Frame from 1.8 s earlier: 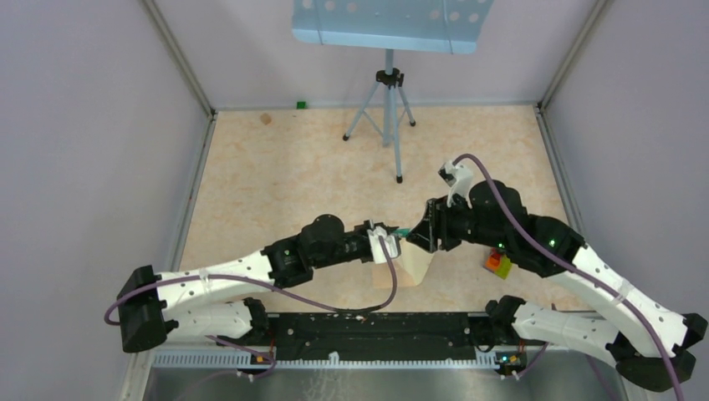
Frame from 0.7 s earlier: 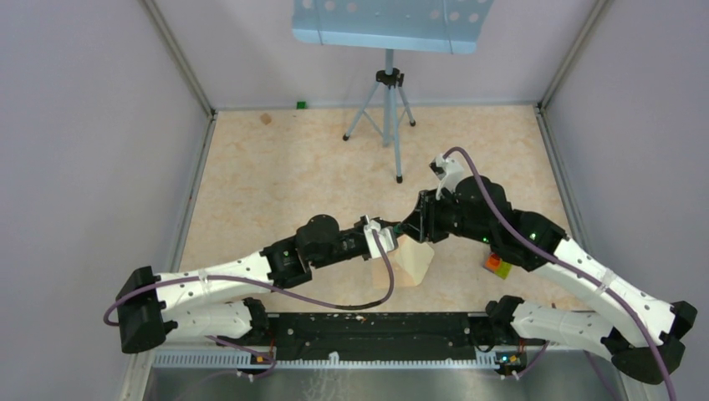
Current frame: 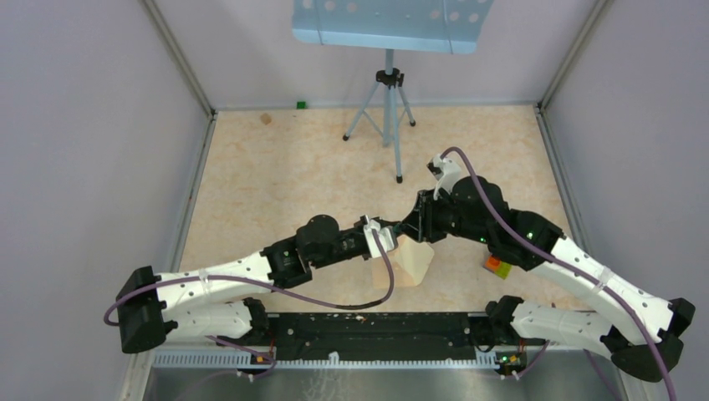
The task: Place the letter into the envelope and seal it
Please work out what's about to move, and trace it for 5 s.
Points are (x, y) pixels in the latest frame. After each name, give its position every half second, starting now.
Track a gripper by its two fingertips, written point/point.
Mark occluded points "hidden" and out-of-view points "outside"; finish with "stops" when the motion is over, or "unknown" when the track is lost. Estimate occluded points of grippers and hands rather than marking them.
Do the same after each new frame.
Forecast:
green and white glue stick: (401, 230) (401, 229) (415, 226) (409, 231) hidden hidden hidden hidden hidden hidden hidden
robot's left gripper: (400, 224)/(403, 231) (397, 218)/(404, 237) (368, 213)/(388, 239) (376, 223)/(376, 223) (380, 246)/(380, 246) stops
robot's right gripper: (398, 226)/(404, 223) (401, 225)/(405, 224) (415, 221)/(420, 220) (406, 229)/(410, 228) (397, 236)/(402, 235) (397, 239)/(402, 238) (400, 241)/(405, 240) (400, 240)/(404, 239) (396, 240)/(400, 239) (390, 244)/(395, 242) (391, 251)/(395, 249)

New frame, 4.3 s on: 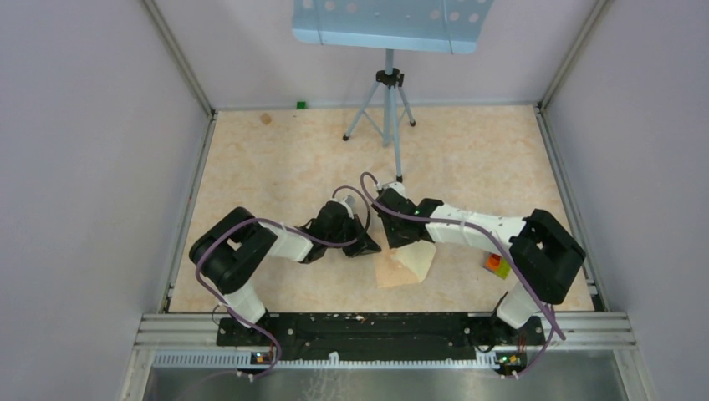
robot's left gripper: (380, 249)/(380, 249) (379, 248)/(379, 248) (379, 248)/(379, 248) (375, 253)/(376, 253) (378, 263)/(378, 263) stops
robot's right gripper: (392, 242)/(396, 241) (390, 247)/(395, 246) (393, 257)/(397, 255) (393, 257)/(397, 255) (393, 255)/(398, 253) (391, 249)/(395, 247) (389, 249)/(393, 247) (387, 252)/(391, 250) (386, 257)/(391, 255) (386, 261)/(390, 259) (385, 263)/(390, 261)

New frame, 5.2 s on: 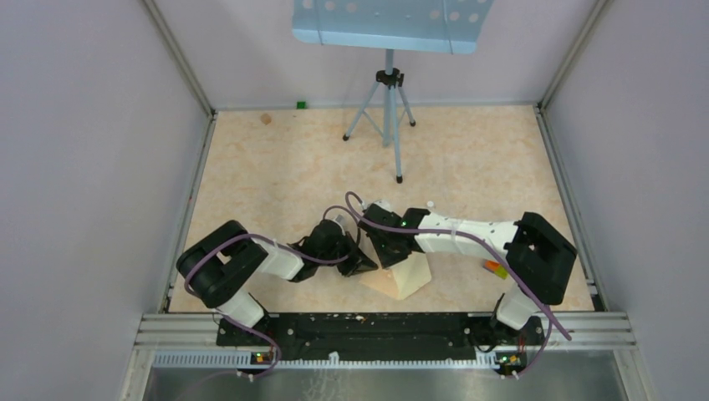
robot's right gripper: (385, 264)/(389, 262) (386, 266)/(391, 264) (388, 269)/(392, 267) (390, 273)/(395, 271) (391, 273)/(395, 271) (390, 270)/(394, 268) (386, 266)/(390, 264) (385, 259)/(390, 257) (388, 252)/(393, 250) (396, 250)/(401, 249) (396, 251)/(401, 250)

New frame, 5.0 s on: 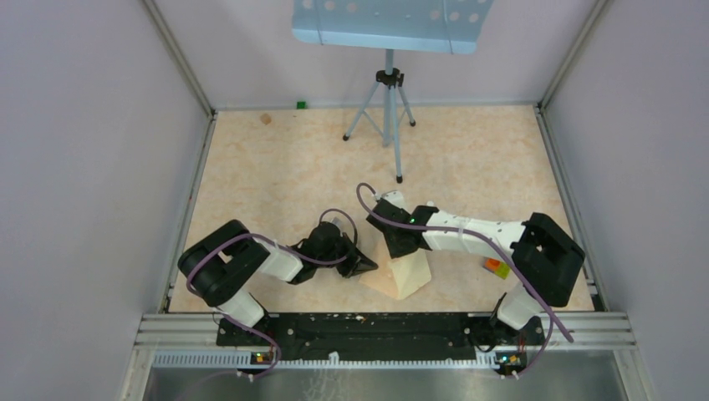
robot's right gripper: (396, 251)/(401, 250) (393, 257)/(397, 255) (390, 257)/(394, 255) (387, 261)/(391, 259) (386, 267)/(390, 265) (390, 273)/(394, 271) (392, 275)/(396, 273) (388, 270)/(393, 268) (386, 262)/(391, 260) (389, 253)/(394, 251) (395, 251)/(400, 250)

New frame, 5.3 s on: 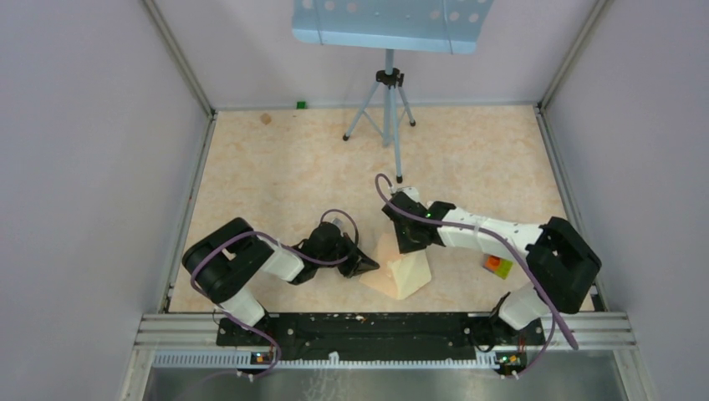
green and white glue stick: hidden hidden hidden (396, 202) (387, 208) (384, 210) (383, 211) (381, 213) (380, 214) (379, 215) (377, 221)
robot's left gripper: (378, 266)/(378, 266) (378, 258)/(379, 257) (362, 195)/(383, 204) (382, 194)/(393, 223) (387, 192)/(396, 218) (388, 200)/(394, 217) (389, 206)/(393, 215) stops
robot's right gripper: (404, 247)/(409, 246) (399, 212)/(403, 212) (411, 193)/(416, 193) (399, 198)/(403, 197) (390, 205)/(395, 203) (387, 207)/(391, 206) (384, 206)/(389, 205) stops

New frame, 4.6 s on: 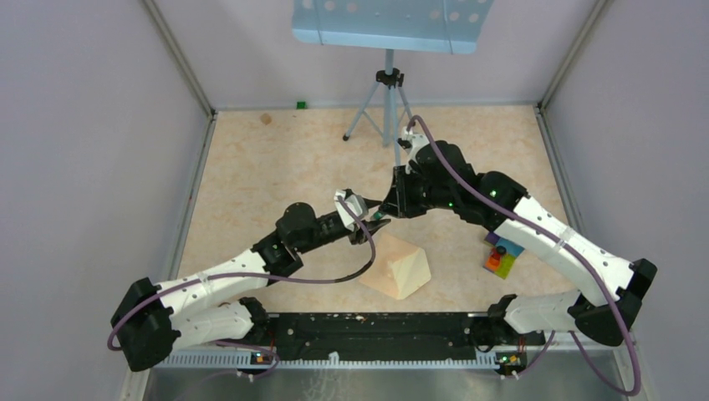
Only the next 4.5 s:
green and white glue stick: (379, 215) (377, 223) (375, 231) (374, 239) (375, 246) hidden hidden hidden hidden hidden
robot's left gripper: (383, 203)/(390, 219) (387, 209)/(390, 215) (375, 218)/(380, 222) (372, 249)/(376, 252) (371, 257)/(375, 260) (375, 262)/(380, 263) (378, 261)/(383, 263) stops
robot's right gripper: (383, 208)/(386, 207) (382, 208)/(386, 208) (411, 220)/(427, 219) (444, 271)/(445, 271) (433, 283)/(434, 283) (417, 271)/(418, 271) (404, 263)/(404, 263) (397, 259)/(397, 259) (392, 259)/(392, 259) (389, 257)/(390, 257)

